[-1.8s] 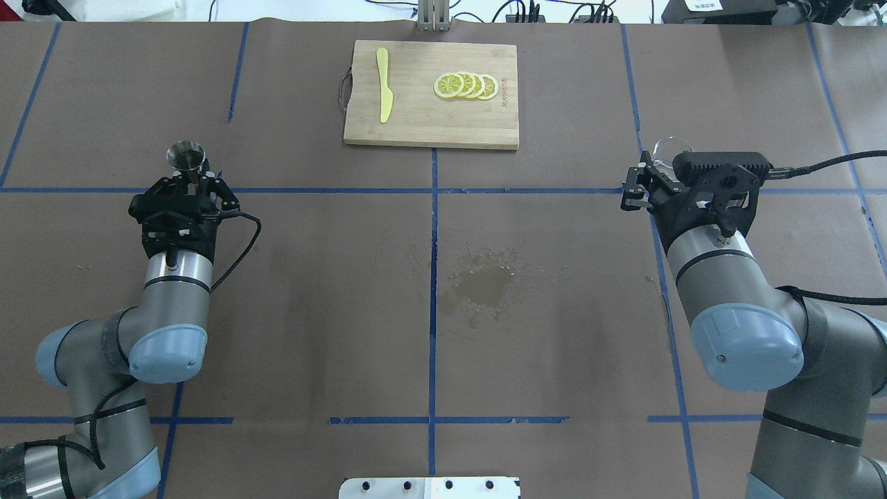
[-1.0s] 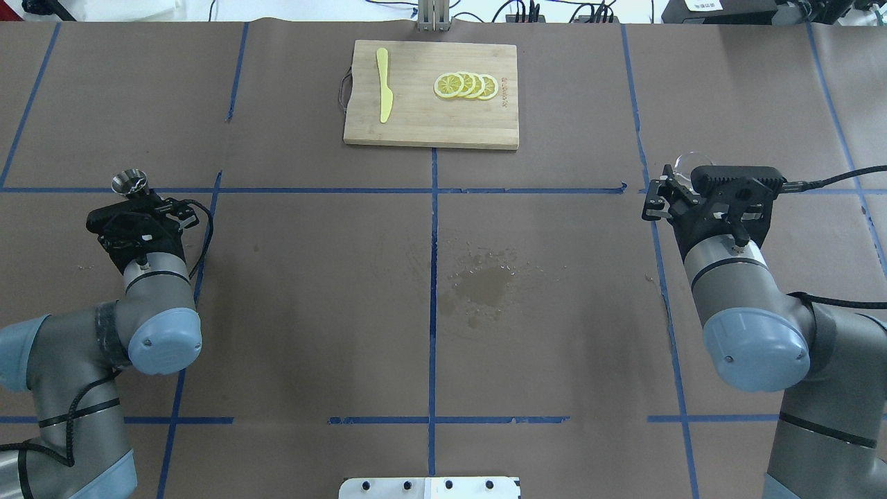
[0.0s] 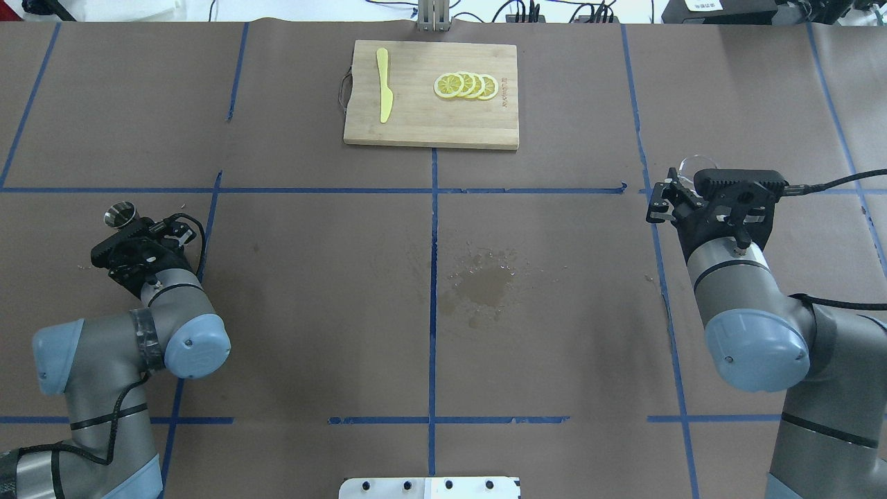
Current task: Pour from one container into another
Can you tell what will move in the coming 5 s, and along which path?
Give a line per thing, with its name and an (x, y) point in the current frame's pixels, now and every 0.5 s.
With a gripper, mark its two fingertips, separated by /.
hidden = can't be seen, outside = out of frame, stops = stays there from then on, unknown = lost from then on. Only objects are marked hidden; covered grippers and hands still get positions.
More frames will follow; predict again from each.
steel jigger: (140, 226) (147, 237) (151, 241) (155, 240) (158, 241) (159, 242) (162, 247) (159, 251) (154, 256) stops
small clear glass: (690, 175) (693, 180) (694, 182) (694, 182) (695, 183) (697, 184) (697, 187) stops
robot's left gripper: (135, 229)/(145, 222) (143, 240)/(153, 233) (140, 244)/(150, 237) (145, 242)/(156, 235) (143, 243)/(156, 235) (143, 244)/(158, 234) (142, 244)/(159, 234) (142, 244)/(159, 234) (138, 247)/(161, 234) (131, 254)/(168, 232) (127, 263)/(176, 234)

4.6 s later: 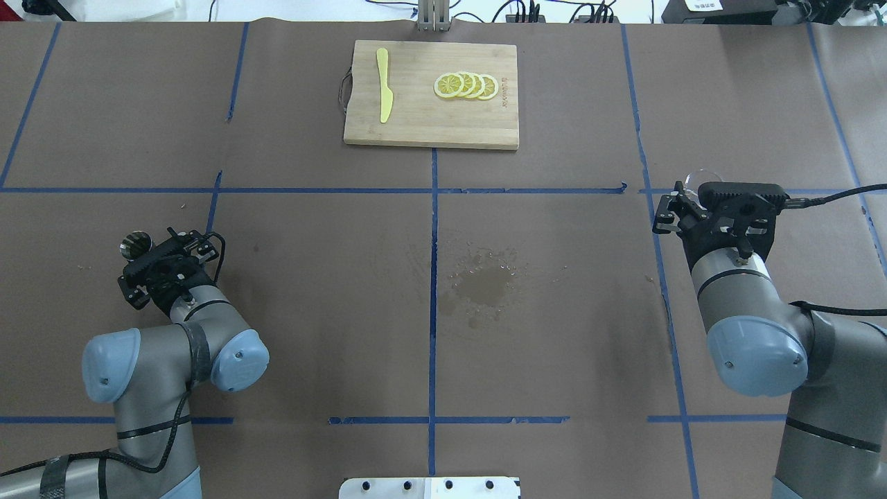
small clear glass: (696, 190) (697, 194) (700, 210) (701, 228) (700, 241) (696, 258) (692, 276) (691, 284) (691, 288) (696, 293) (699, 295)
robot's left gripper: (131, 256)/(169, 232) (126, 265)/(175, 235) (127, 278)/(177, 248) (128, 304)/(181, 272) (128, 312)/(183, 279) (129, 297)/(190, 266) (128, 255)/(197, 229) (115, 226)/(190, 204) (99, 197)/(177, 178) (87, 179)/(168, 160) (80, 168)/(163, 150)
robot's right gripper: (680, 184)/(714, 186) (679, 185)/(713, 187) (683, 202)/(716, 204) (685, 215)/(718, 218) (687, 224)/(719, 228) (680, 243)/(710, 247) (675, 258)/(704, 263) (674, 266)/(703, 271) (673, 270)/(702, 274) (663, 273)/(713, 280) (660, 274)/(714, 282)

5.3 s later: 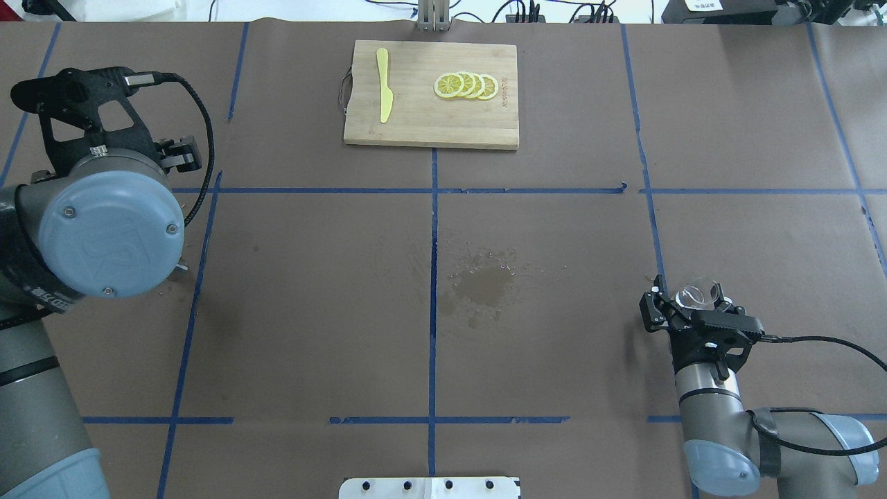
robot's left gripper: (80, 166)/(163, 149) (85, 166)/(167, 148) (87, 166)/(170, 148) (93, 141)/(181, 134) (88, 94)/(176, 111) (46, 36)/(122, 73) outside/(21, 51) outside outside outside outside
robot's right gripper: (660, 276)/(713, 284) (674, 276)/(729, 285) (673, 271)/(729, 280) (682, 266)/(743, 273) (713, 234)/(781, 238) (785, 210)/(854, 206) (871, 215)/outside outside outside outside outside

